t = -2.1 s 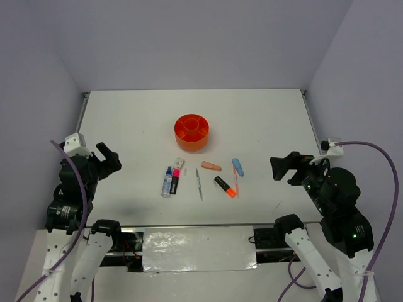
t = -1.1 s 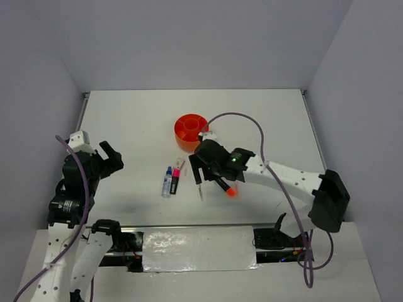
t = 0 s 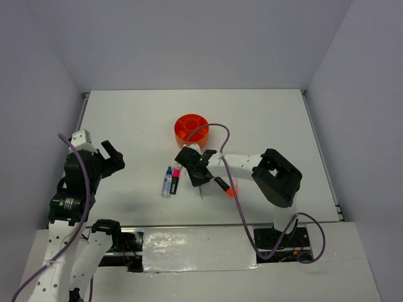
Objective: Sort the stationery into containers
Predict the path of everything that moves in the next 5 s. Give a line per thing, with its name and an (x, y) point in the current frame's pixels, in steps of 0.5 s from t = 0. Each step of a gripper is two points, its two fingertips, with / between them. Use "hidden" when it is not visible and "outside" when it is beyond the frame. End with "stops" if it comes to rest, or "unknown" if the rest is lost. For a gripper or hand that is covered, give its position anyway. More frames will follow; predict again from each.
green pen: (199, 184) (208, 179) (234, 162) (247, 172) (244, 176) (241, 178) (239, 178) (239, 178) (240, 179) (240, 179) (231, 182)
robot's left gripper: (98, 162)/(120, 154) (104, 160)/(126, 153) (174, 162)/(194, 166) (185, 165)/(202, 169) (182, 165)/(197, 169) (181, 170)/(193, 173) (186, 171)/(190, 171) (186, 171)/(192, 172) (183, 172)/(191, 174) stops
robot's right gripper: (197, 184)/(201, 183) (204, 186)/(205, 186) (234, 161)/(236, 161) (246, 172)/(248, 172) (244, 176)/(245, 176) (240, 177)/(241, 177) (238, 179)/(239, 178) (239, 179)/(240, 178) (239, 179)/(240, 179) (239, 180)/(240, 179) (231, 183)/(232, 182)

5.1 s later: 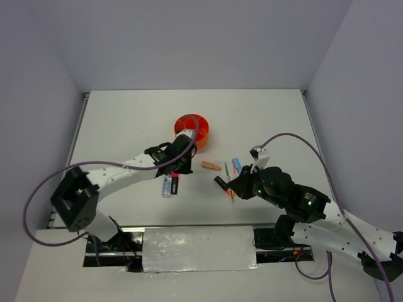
green pen: (229, 182) (206, 184) (200, 180) (201, 178) (201, 177) (201, 177) (201, 176) (201, 174) (200, 171) (198, 168) (198, 167)
robot's left gripper: (187, 168)/(189, 168) (196, 150)/(198, 150) (195, 148)/(197, 148) (196, 147)/(197, 147) (196, 149)/(197, 149) (196, 149)/(197, 150) (196, 151)/(197, 151) (196, 152)/(198, 152) (197, 151)/(198, 151) (198, 155)/(202, 157) (201, 157)/(201, 158)
robot's right gripper: (228, 183)/(229, 183) (203, 185)/(204, 185) (200, 181)/(200, 180) (201, 178)/(201, 178) (200, 177)/(201, 177) (200, 178)/(201, 177) (200, 176)/(201, 176) (200, 175)/(200, 174) (198, 170)/(199, 170) (196, 167)/(197, 166) (196, 167)/(197, 166)

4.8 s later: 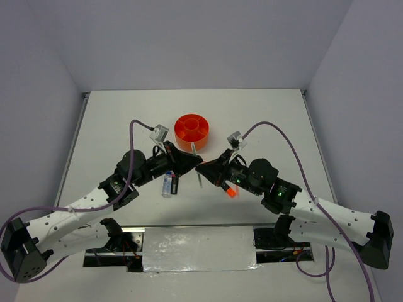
green pen: (197, 166) (199, 168) (200, 167) (202, 167) (204, 168) (203, 166) (202, 154) (199, 155) (196, 151) (194, 145) (193, 119)
clear pen cap: (193, 147) (196, 149) (197, 149) hidden (202, 148) (200, 147) (197, 135) (195, 136) hidden (196, 127) (196, 104)
robot's left gripper: (200, 157)/(201, 157) (203, 160)/(204, 161) (204, 159)/(206, 162) (198, 136)/(210, 145) (201, 140)/(209, 145) (205, 145)/(206, 146) (202, 129)/(203, 130) (200, 129)/(201, 130) (201, 129)/(202, 130) (190, 126)/(207, 135) (125, 122)/(148, 119)
robot's right gripper: (196, 167)/(197, 166) (191, 174)/(196, 169) (192, 171)/(193, 170) (194, 171)/(195, 170) (196, 172)/(196, 170) (195, 172)/(196, 171) (195, 154)/(196, 153) (194, 156)/(195, 155) (187, 155)/(188, 154) (184, 151)/(185, 150) (186, 123)/(188, 122)

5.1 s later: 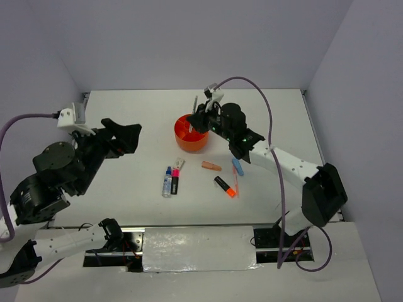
clear pen cap: (196, 99) (193, 94) (196, 102) (192, 109) stops
thin orange pen: (236, 181) (236, 181) (236, 181) (236, 181) (236, 181) (236, 181) (236, 181) (236, 181) (237, 181) (235, 166) (241, 165)
robot's left gripper: (118, 127)/(142, 125) (127, 160)/(151, 165) (131, 161)/(154, 166) (131, 160)/(154, 166) (129, 159)/(153, 164) (130, 160)/(154, 164) (130, 160)/(153, 164) (130, 160)/(153, 164) (130, 160)/(154, 164) (154, 170)/(175, 172) (194, 188)/(213, 189)
robot's right gripper: (187, 117)/(188, 116) (187, 110)/(189, 109) (186, 117)/(191, 115) (184, 112)/(202, 105) (214, 132)/(235, 129) (229, 170)/(243, 168) (229, 178)/(241, 176) (229, 182)/(238, 181) (236, 181)/(236, 181) (235, 168)/(235, 168) (251, 163)/(251, 163)

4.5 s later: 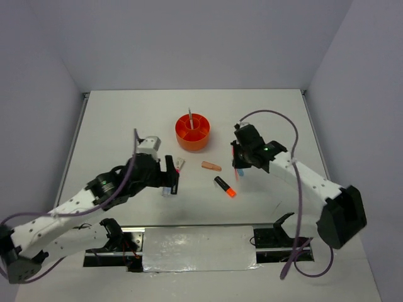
thin orange pen: (234, 164) (241, 165) (249, 166) (253, 167) (253, 167) (252, 167) (251, 168) (238, 173) (214, 181) (200, 183) (197, 180)
clear pen cap: (215, 184) hidden hidden hidden hidden hidden hidden hidden (193, 148) (194, 150) (195, 152)
robot's left gripper: (157, 172)/(178, 174) (196, 188)/(215, 188) (203, 188)/(220, 188) (203, 186)/(219, 186) (203, 184)/(218, 184) (204, 183)/(214, 183) (208, 182)/(211, 182) (201, 177)/(203, 177) (190, 148)/(192, 148) (194, 150)/(195, 151) (195, 151)/(196, 152)
robot's right gripper: (235, 165)/(235, 165) (252, 163)/(252, 163) (253, 166)/(254, 166) (253, 167)/(254, 167) (253, 168)/(253, 167) (252, 168)/(252, 167) (251, 169)/(252, 169) (243, 171)/(244, 171) (213, 181)/(213, 181) (197, 184)/(197, 183) (196, 181)/(196, 181)

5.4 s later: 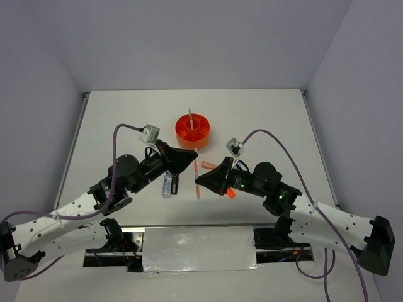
thin orange pen: (196, 179) (196, 177) (196, 174) (195, 170) (196, 169) (197, 169) (198, 169) (198, 170) (195, 160) (190, 155) (186, 150)
clear pen cap: (196, 153) (195, 154) (195, 153) (193, 151) (195, 150) hidden hidden (197, 151) (190, 141) (187, 136) (186, 132)
robot's left gripper: (195, 152)/(197, 153) (195, 154)/(196, 155) (195, 155)/(199, 157) (197, 161)/(198, 162) (200, 161)/(201, 162) (193, 144)/(205, 153) (197, 140)/(205, 145) (202, 147)/(203, 147) (195, 136)/(196, 137) (189, 133)/(190, 133) (192, 130)/(194, 130)
robot's right gripper: (196, 179)/(196, 179) (195, 176)/(196, 176) (195, 172)/(196, 172) (193, 172)/(194, 171) (188, 177)/(189, 176) (189, 176)/(189, 175) (190, 177)/(191, 176) (191, 177)/(191, 176) (189, 164)/(189, 163) (185, 163)/(186, 162) (176, 160)/(177, 159)

